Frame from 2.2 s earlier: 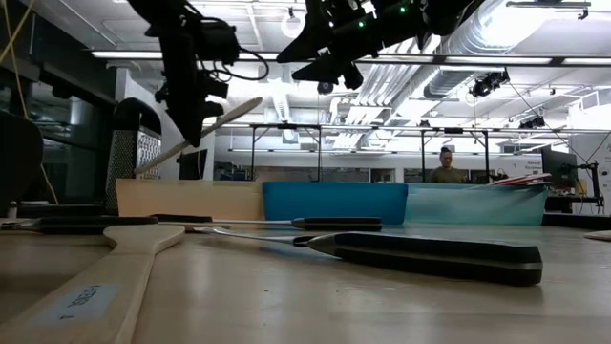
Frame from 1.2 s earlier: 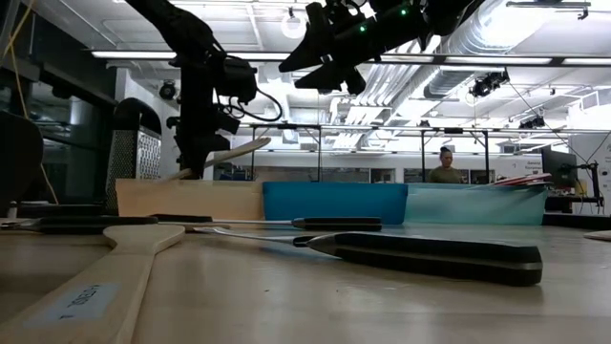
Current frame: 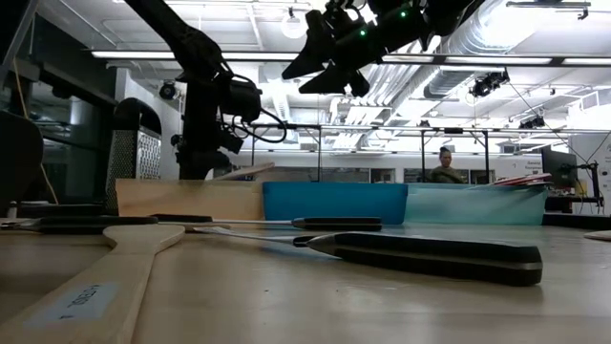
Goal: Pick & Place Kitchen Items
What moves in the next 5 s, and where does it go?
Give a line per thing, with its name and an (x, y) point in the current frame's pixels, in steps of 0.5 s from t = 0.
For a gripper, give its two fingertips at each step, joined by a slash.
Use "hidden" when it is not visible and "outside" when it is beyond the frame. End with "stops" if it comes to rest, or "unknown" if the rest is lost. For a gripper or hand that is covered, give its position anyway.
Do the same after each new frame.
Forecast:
black-handled carving fork: (298, 224) (298, 224) (298, 224) (298, 224) (298, 224) (298, 224) (298, 224) (298, 224) (298, 224) (298, 224) (304, 206)
robot's left gripper: (192, 189)/(195, 193) (191, 189)/(193, 193) (188, 188)/(192, 194) (190, 176)/(197, 186) (200, 136)/(210, 139) (196, 121)/(205, 118) (194, 102)/(199, 91) (194, 101)/(197, 91) (194, 101)/(198, 91) (193, 101)/(197, 91) (190, 104)/(194, 94)
robot's right gripper: (284, 76)/(299, 89) (284, 76)/(299, 89) (285, 76)/(299, 90) (285, 76)/(299, 90) (294, 95)/(307, 105) (312, 110)/(317, 120) (341, 153)/(340, 158) (351, 218)/(347, 214) (356, 237)/(353, 233) (366, 242)/(366, 240) (367, 227)/(366, 226)

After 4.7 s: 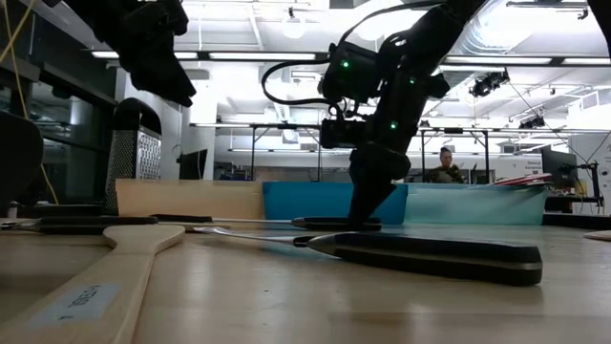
black-handled carving fork: (298, 224) (308, 194) (318, 165) (329, 147) (342, 146) (350, 147) (340, 153) (338, 182) hidden hidden hidden
robot's right gripper: (365, 241)/(364, 239) (370, 216)/(369, 215) (372, 177)/(372, 177) (381, 145)/(382, 145) (382, 151)/(383, 149) (377, 154)/(379, 153) (370, 163)/(373, 163) (366, 191)/(369, 191) (368, 203)/(371, 203) (366, 207)/(370, 206) (356, 175)/(366, 178)

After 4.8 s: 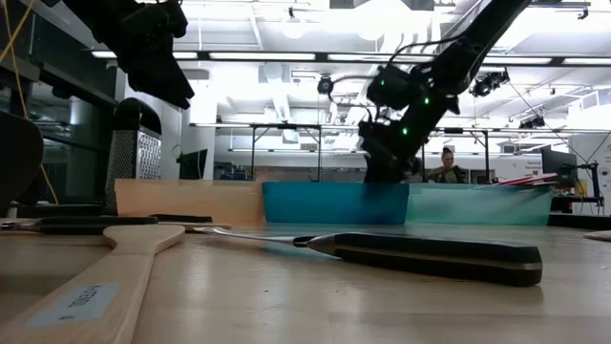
robot's right gripper: (362, 196)/(371, 197) (358, 134)/(369, 141) (377, 86)/(387, 103) (414, 91)/(425, 114) (503, 109)/(523, 128) (579, 116)/(608, 131) outside outside outside outside outside

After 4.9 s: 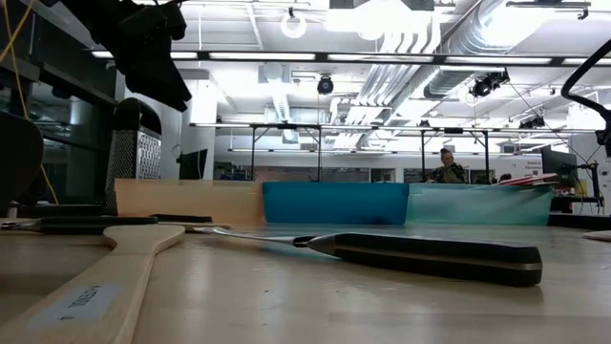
wooden spatula: (603, 236) (601, 231) (599, 226) (597, 221) (551, 175) (483, 130) (393, 85) (336, 54) (306, 45) (287, 45) (287, 43)
robot's left gripper: (186, 107)/(191, 98) (185, 108)/(190, 98) (185, 108)/(190, 98) (185, 108)/(189, 99) (186, 107)/(191, 97) (220, 100)/(223, 83) (269, 93)/(265, 69) (296, 46)/(287, 16) (298, 40)/(289, 9) (298, 40)/(289, 9) (297, 30)/(293, 16)
robot's right gripper: outside outside outside outside (536, 172)/(543, 176) (450, 97)/(454, 104) (369, 45)/(374, 52) (330, 12)/(333, 20) outside outside outside

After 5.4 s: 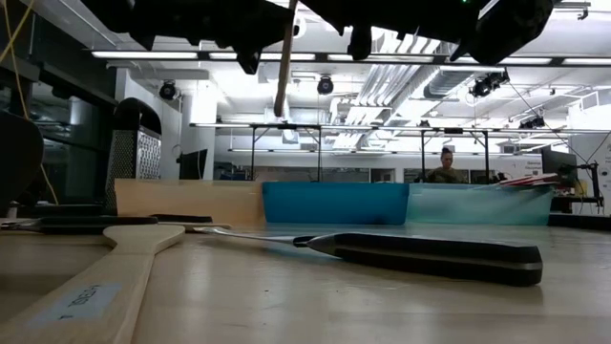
wooden spatula: (288, 42) (277, 52) (265, 61) (252, 72) (230, 88) (209, 128) (196, 157) (195, 173) (197, 176) (200, 177) (203, 183)
robot's left gripper: (297, 26)/(294, 17) (297, 30)/(294, 21) (287, 62)/(286, 55) (242, 86)/(245, 85) (214, 102)/(218, 105) (200, 135)/(204, 137) (188, 161)/(191, 163) (184, 180)/(187, 182) (185, 182)/(188, 183) (188, 182)/(191, 184) (193, 194)/(195, 196)
robot's right gripper: outside outside outside/(298, 14) (293, 18)/(305, 39) (292, 25)/(305, 46) (291, 28)/(304, 49) (291, 29)/(304, 49) (291, 31)/(304, 51) (291, 31)/(304, 52) (291, 32)/(304, 52) (291, 38)/(305, 57)

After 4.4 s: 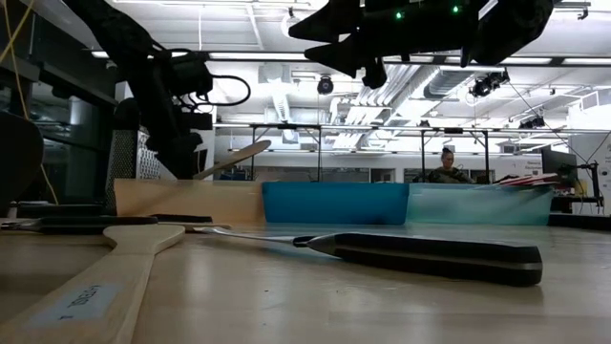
wooden spatula: (200, 176) (202, 182) (205, 189) (207, 195) stops
robot's left gripper: (188, 182)/(190, 184) (191, 193)/(193, 195) (191, 197)/(195, 199) (188, 195)/(194, 199) (189, 174)/(196, 178) (187, 121)/(195, 119) (186, 83)/(191, 76) (180, 87)/(183, 81) stops
robot's right gripper: (291, 32)/(304, 52) (291, 36)/(305, 55) (291, 38)/(305, 57) (291, 38)/(305, 57) (291, 47)/(305, 65) (280, 50)/(296, 68) (278, 46)/(296, 70) (308, 12)/(321, 53) (353, 80)/(366, 117) (376, 170)/(388, 187) (398, 170)/(395, 174)

